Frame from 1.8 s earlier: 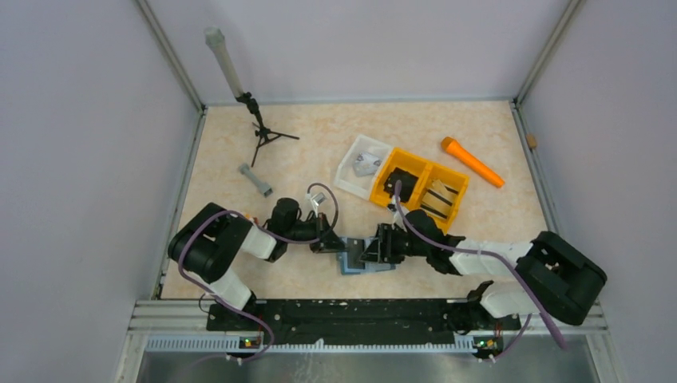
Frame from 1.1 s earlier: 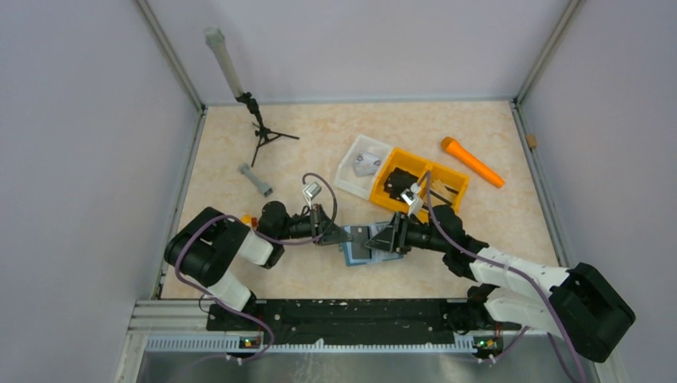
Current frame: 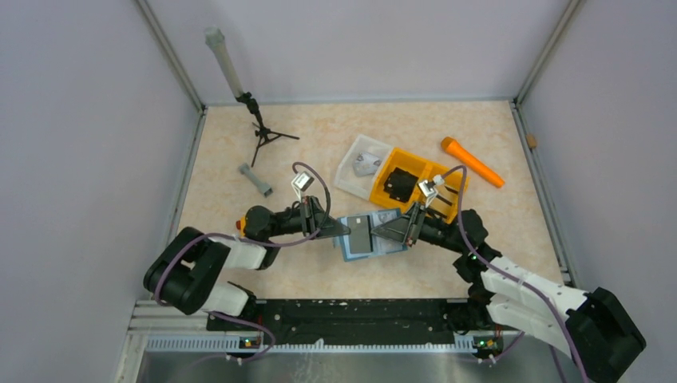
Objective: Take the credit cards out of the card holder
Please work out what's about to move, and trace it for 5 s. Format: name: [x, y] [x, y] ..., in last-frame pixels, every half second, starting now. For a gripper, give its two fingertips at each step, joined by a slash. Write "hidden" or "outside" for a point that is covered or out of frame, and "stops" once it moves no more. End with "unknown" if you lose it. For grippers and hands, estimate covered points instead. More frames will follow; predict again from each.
blue card holder: [371, 235] [371, 235] [371, 235] [370, 234] [370, 234] [369, 236] [369, 236] [364, 235] [356, 238] [347, 243] [344, 245]
black credit card: [360, 235] [360, 235] [361, 235] [361, 235] [362, 235] [361, 237] [363, 237] [371, 233] [383, 214] [396, 189] [400, 183]
silver patterned credit card: [387, 230] [387, 230] [387, 230] [387, 229] [387, 229] [386, 230] [386, 231] [381, 230] [371, 233] [360, 239] [356, 241]
robot's left gripper: [350, 229]/[350, 229] [349, 229]/[349, 229] [351, 230]/[351, 230] [350, 230]/[350, 230] [350, 230]/[350, 230] [352, 231]/[352, 231] [351, 230]/[351, 230] [349, 231]/[349, 231] [339, 231]/[339, 231] [335, 237]/[335, 237] [333, 239]/[333, 239]
robot's right gripper: [372, 228]/[372, 228] [369, 228]/[370, 228] [366, 230]/[367, 230] [369, 229]/[369, 229] [370, 229]/[370, 229] [368, 231]/[368, 231] [370, 231]/[370, 231] [378, 228]/[378, 228] [390, 202]/[390, 202] [400, 175]/[400, 175] [400, 161]/[400, 161]

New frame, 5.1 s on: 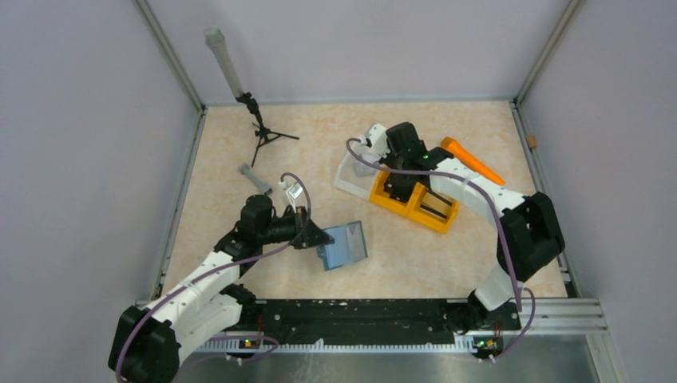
blue card holder: [344, 245] [343, 245] [346, 241] [351, 237] [356, 233] [359, 230] [364, 228] [371, 226] [368, 223] [364, 221] [362, 220]
silver patterned credit card: [355, 241] [354, 242] [358, 237] [364, 232] [370, 227] [374, 225] [378, 225] [384, 223] [380, 221] [375, 219] [374, 217]
robot's left gripper: [333, 239]/[333, 239] [333, 239]/[333, 239] [334, 238]/[334, 238] [338, 231]/[338, 231] [340, 226]/[340, 226] [341, 225]/[341, 225] [339, 223]/[341, 223] [322, 220]/[332, 220] [357, 230]/[360, 231] [363, 223]/[366, 223] [365, 223]/[368, 223]
robot's right gripper: [403, 162]/[403, 162] [399, 173]/[405, 164] [381, 174]/[399, 158] [377, 217]/[398, 206] [373, 227]/[384, 221] [377, 224]/[378, 223] [379, 224]/[379, 224] [385, 222]/[386, 222] [381, 221]/[381, 221] [378, 218]/[378, 218] [375, 219]/[375, 219]

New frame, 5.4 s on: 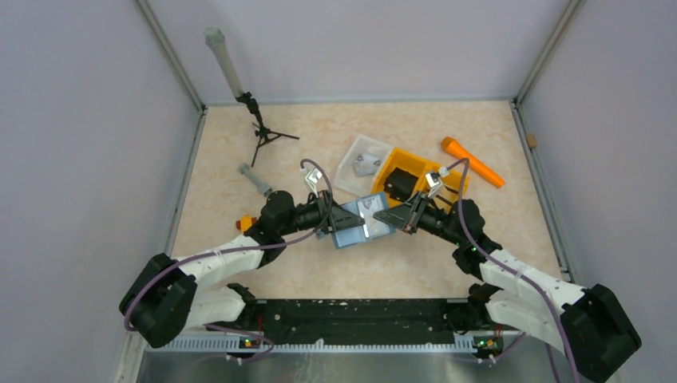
blue card holder: [361, 220] [360, 225] [360, 228] [360, 226] [362, 228] [360, 225] [359, 224] [358, 226] [357, 224] [374, 220] [410, 198]
silver patterned credit card: [373, 216] [373, 220] [373, 223] [373, 220] [373, 220] [373, 218] [372, 218] [370, 221] [365, 223] [348, 218] [340, 206]
robot's left gripper: [364, 220]/[365, 220] [362, 222]/[362, 222] [359, 223]/[359, 223] [362, 227]/[363, 227] [364, 227]/[365, 227] [365, 225]/[366, 224] [365, 217]/[365, 217] [362, 221]/[362, 221] [359, 221]/[359, 221] [343, 219]/[343, 219] [336, 206]/[336, 206]
robot's right gripper: [374, 215]/[374, 215] [374, 218]/[374, 218] [373, 221]/[373, 221] [373, 219]/[373, 219] [373, 216]/[374, 216] [373, 217]/[373, 217] [371, 214]/[371, 214] [371, 217]/[371, 217] [372, 218]/[372, 218] [384, 215]/[385, 215] [420, 197]/[420, 197]

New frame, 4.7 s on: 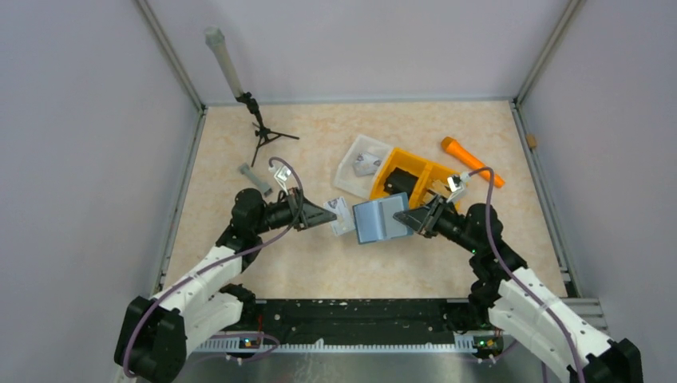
blue card holder: [383, 218] [430, 182] [452, 165] [461, 164] [461, 164] [445, 169] [409, 188] [389, 203] [371, 216] [366, 222] [365, 223]
silver patterned credit card: [340, 216] [343, 195] [359, 168] [364, 158] [367, 162] stops
robot's left gripper: [336, 215]/[336, 215] [336, 197]/[336, 197] [352, 169]/[352, 169] [362, 148]/[362, 148] [367, 157]/[367, 156] [359, 161]/[366, 150] [333, 176]/[347, 169] [342, 194]/[351, 198] [352, 208]/[352, 209] [350, 214]/[350, 214] [350, 214]/[350, 214]
robot's right gripper: [396, 213]/[396, 213] [447, 179]/[448, 179] [461, 169]/[462, 169] [473, 169]/[473, 170] [472, 169]/[473, 170] [457, 171]/[457, 172] [424, 187]/[425, 187] [392, 208]/[392, 208] [387, 211]/[387, 211] [385, 218]/[390, 218] [387, 220]/[389, 220]

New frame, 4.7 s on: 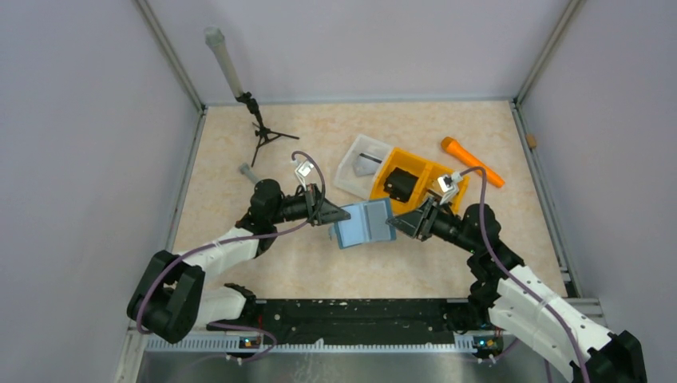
robot's left gripper: [350, 214]/[350, 214] [349, 214]/[349, 214] [350, 214]/[350, 214] [350, 214]/[350, 214] [351, 215]/[351, 215] [353, 216]/[353, 216] [356, 224]/[363, 223] [361, 223]/[369, 222] [359, 224]/[366, 223] [355, 229]/[357, 229] [354, 229]/[354, 229]
robot's right gripper: [387, 219]/[390, 219] [386, 222]/[386, 222] [382, 220]/[383, 219] [381, 221]/[382, 220] [380, 221]/[380, 221] [381, 222]/[381, 222] [377, 226]/[377, 226] [368, 227]/[368, 227] [378, 220]/[378, 220] [380, 222]/[380, 222] [375, 223]/[385, 222]

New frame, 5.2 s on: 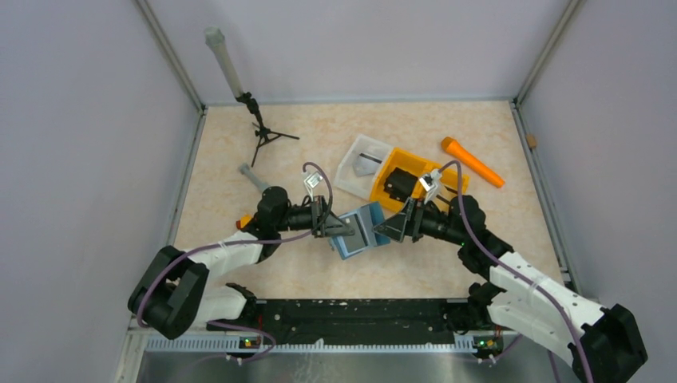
robot's right gripper: [373, 227]/[384, 224] [368, 227]/[379, 223] [374, 224]/[374, 224] [378, 218]/[378, 218] [377, 218]/[386, 217] [394, 204]/[400, 202] [363, 224]/[367, 222] stops

